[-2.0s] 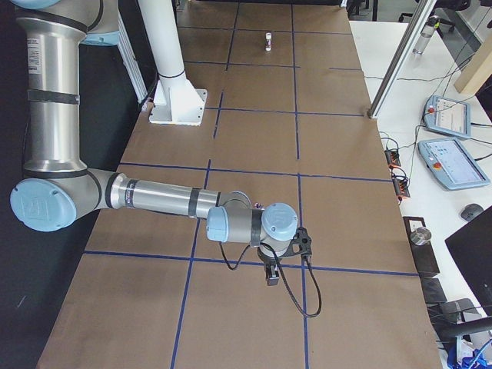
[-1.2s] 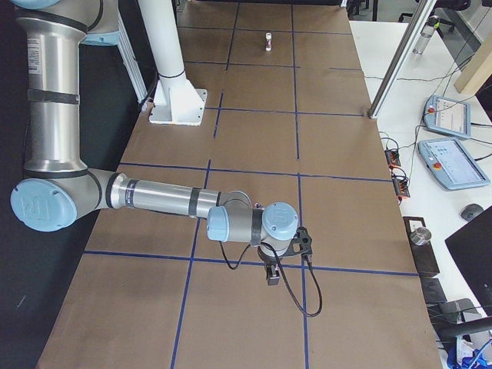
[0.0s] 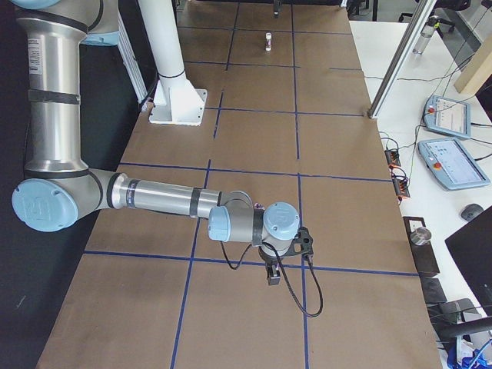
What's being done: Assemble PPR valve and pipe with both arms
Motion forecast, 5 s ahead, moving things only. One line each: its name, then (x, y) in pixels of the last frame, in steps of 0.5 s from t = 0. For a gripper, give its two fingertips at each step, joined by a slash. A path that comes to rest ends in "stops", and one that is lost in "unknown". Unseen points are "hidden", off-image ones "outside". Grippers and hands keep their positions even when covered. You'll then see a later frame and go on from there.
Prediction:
white PPR valve: (268, 42) (268, 42) (268, 42) (268, 42) (268, 42) (268, 42) (267, 49) (266, 56) (266, 74) (265, 94) (263, 102)
robot's left gripper: (277, 14)/(274, 20) (271, 30)/(269, 37) (269, 34)/(266, 42) (268, 34)/(265, 42) (267, 37)/(265, 42) (267, 38)/(266, 41) (269, 37)/(268, 40) (268, 45)/(270, 48) (259, 69)/(261, 72) (264, 89)/(266, 93) (261, 96)/(264, 100)

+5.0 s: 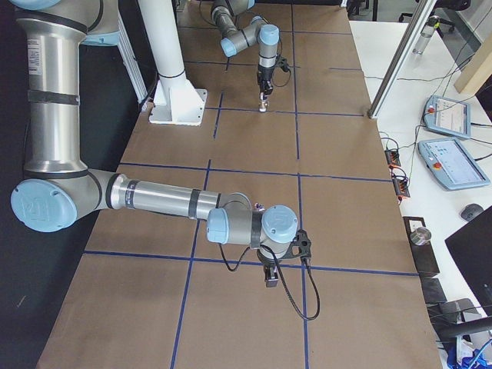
robot's left gripper: (261, 97)/(263, 101) (260, 97)/(262, 101) (259, 96)/(263, 102) (259, 89)/(263, 99) (266, 70)/(265, 80) (282, 39)/(277, 47) (282, 8)/(277, 15) outside/(268, 2) stops
robot's right gripper: (264, 251)/(268, 279) (264, 251)/(268, 279) (264, 251)/(268, 279) (266, 250)/(269, 277) (269, 245)/(273, 273) (274, 237)/(279, 264) (277, 230)/(283, 256) (279, 217)/(284, 242) (271, 204)/(273, 227) (263, 197)/(265, 218) (258, 195)/(261, 214)

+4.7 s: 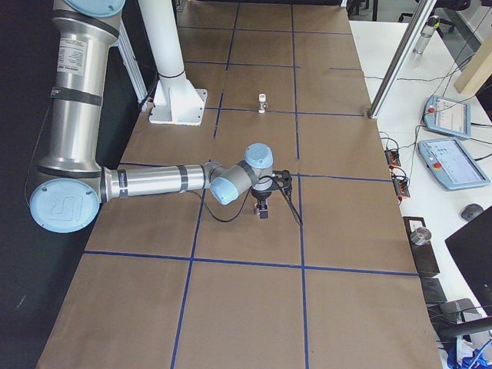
small metallic pipe fitting: (258, 208) (258, 208) (258, 208) (258, 208) (262, 199) (276, 167) (284, 135) (278, 101) (273, 95) (267, 91) (264, 88)
robot's right gripper: (261, 195)/(263, 216) (256, 196)/(259, 215) (255, 197)/(258, 216) (257, 204)/(259, 213) (259, 202)/(260, 207) (275, 175)/(276, 180) (285, 131)/(284, 136) (279, 98)/(278, 102) (268, 85)/(269, 89) (261, 87)/(263, 91) (261, 86)/(263, 89)

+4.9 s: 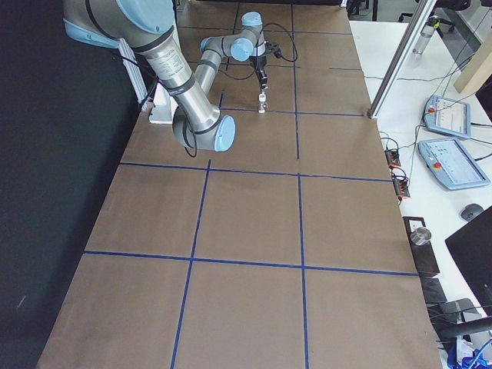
robot's right gripper: (261, 85)/(263, 88) (262, 87)/(263, 90) (262, 87)/(263, 90) (261, 88)/(263, 91) (261, 90)/(262, 92) (261, 91)/(262, 94) (260, 92)/(262, 94) (259, 88)/(263, 95) (266, 81)/(271, 91) (291, 88)/(296, 101) (307, 133)/(317, 148)

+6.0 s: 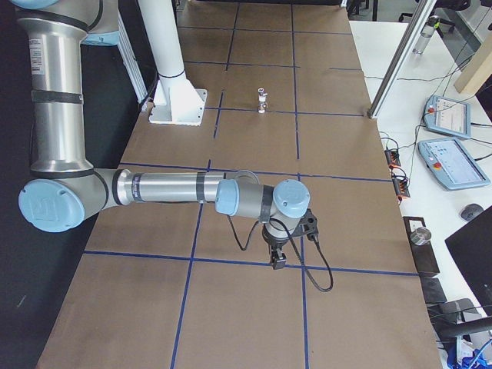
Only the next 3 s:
robot's right gripper: (268, 234)/(275, 260) (252, 243)/(257, 270) (248, 245)/(253, 273) (246, 245)/(250, 273) stops

